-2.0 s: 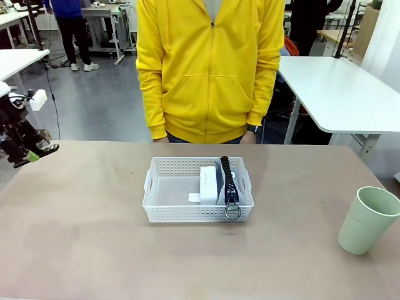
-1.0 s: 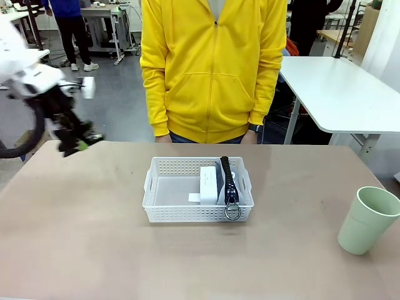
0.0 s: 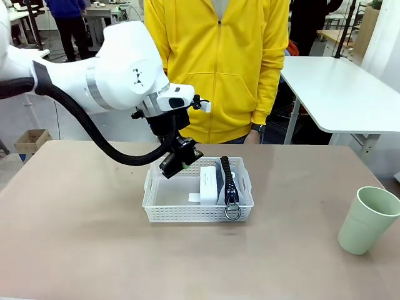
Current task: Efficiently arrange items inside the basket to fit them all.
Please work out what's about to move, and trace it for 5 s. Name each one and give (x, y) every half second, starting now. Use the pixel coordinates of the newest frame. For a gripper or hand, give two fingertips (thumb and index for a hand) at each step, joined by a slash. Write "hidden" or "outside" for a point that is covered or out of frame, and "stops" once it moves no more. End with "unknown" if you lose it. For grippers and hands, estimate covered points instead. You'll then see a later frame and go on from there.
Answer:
black stapler: (181, 162) (180, 163) (178, 181) (177, 190) (177, 191) (177, 191) (177, 191) (177, 191) (178, 191) (188, 189) (191, 189)
hand on the left: outside (167, 149)/(162, 156) outside outside outside outside outside (169, 146)/(164, 154) (164, 167)/(161, 181) (171, 178)/(176, 195) (168, 163)/(169, 176)
hand on the right: (243, 147)/(246, 154) (240, 148)/(243, 155) (239, 149)/(242, 156) (239, 149)/(242, 157) (239, 149)/(242, 157) (239, 149)/(242, 156) (239, 148)/(242, 156) (236, 144)/(240, 152) (198, 153)/(199, 167) (181, 155)/(183, 174) (201, 149)/(203, 163)
robot's left gripper: (187, 169)/(180, 164) (188, 171)/(181, 166) (185, 185)/(178, 179) (184, 201)/(177, 195) (185, 200)/(174, 192) (187, 198)/(171, 186) (180, 178)/(165, 166) (112, 141)/(96, 146) (8, 144)/(22, 165) outside/(13, 172) outside/(12, 168)

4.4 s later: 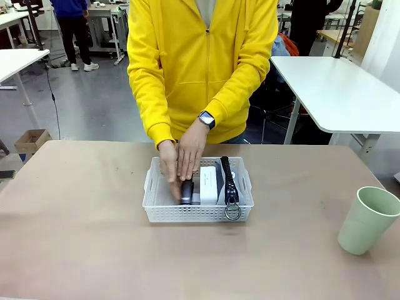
black stapler: (187, 189) (190, 189) (194, 188) stops
hand on the left: (171, 181)/(177, 199) (169, 166)/(170, 180) (166, 151)/(163, 161) (164, 142)/(159, 149) outside outside outside outside outside outside outside
hand on the right: (177, 156)/(179, 176) (197, 150)/(199, 165) (216, 145)/(220, 155) (228, 142)/(231, 150) (227, 145)/(231, 152) (228, 146)/(231, 154) (232, 147)/(235, 154) (242, 148)/(245, 156) stops
robot's right gripper: outside outside outside outside outside outside outside outside outside outside (397, 238)/outside

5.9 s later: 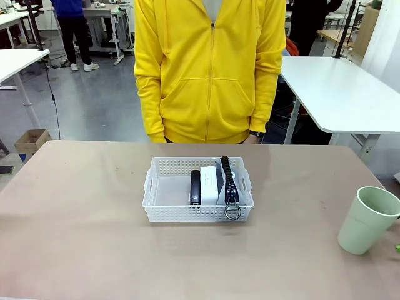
light green plastic cup: (369, 221) (369, 221) (367, 220) (364, 221) (363, 225) (363, 226) (368, 229) (374, 227) (365, 194) (350, 173) (343, 171)
robot's right gripper: (382, 221)/(397, 249) (374, 222)/(389, 249) (357, 221)/(371, 248) (344, 222)/(361, 249) (339, 224)/(362, 250) (345, 210)/(367, 236) (355, 224)/(359, 228) (356, 212)/(383, 240) (356, 173)/(379, 186) (324, 159)/(342, 161) (327, 159)/(345, 161)

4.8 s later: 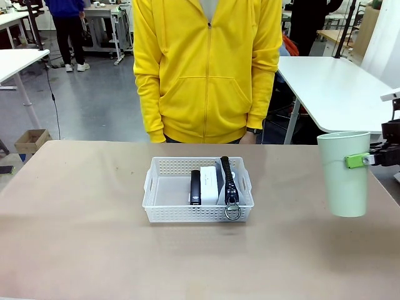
light green plastic cup: (345, 172) (339, 169) (261, 168) (209, 168) (205, 173) (186, 173) (161, 172) (167, 174) (172, 182) stops
robot's right gripper: (326, 160)/(344, 162) (322, 157)/(339, 160) (254, 147)/(243, 144) (215, 163)/(185, 162) (210, 163)/(178, 163) (199, 168)/(166, 162) (175, 170)/(144, 160) (180, 169)/(152, 161) (184, 180)/(157, 174) (186, 181)/(159, 176) (182, 174)/(155, 166)

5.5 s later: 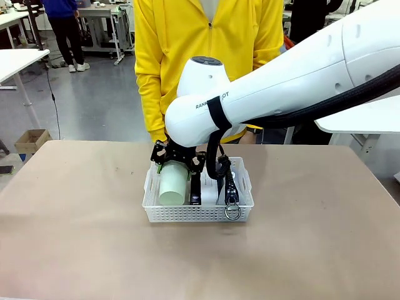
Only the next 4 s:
light green plastic cup: (173, 181) (173, 183) (173, 186) (172, 188) (170, 189) (167, 188) stops
robot's right gripper: (186, 179)/(160, 172) (187, 182)/(161, 176) (186, 184)/(160, 178) (187, 184)/(160, 178) (187, 182)/(159, 176) (200, 159)/(169, 148) (251, 156)/(236, 129) (302, 172)/(310, 143) (298, 168)/(305, 139)

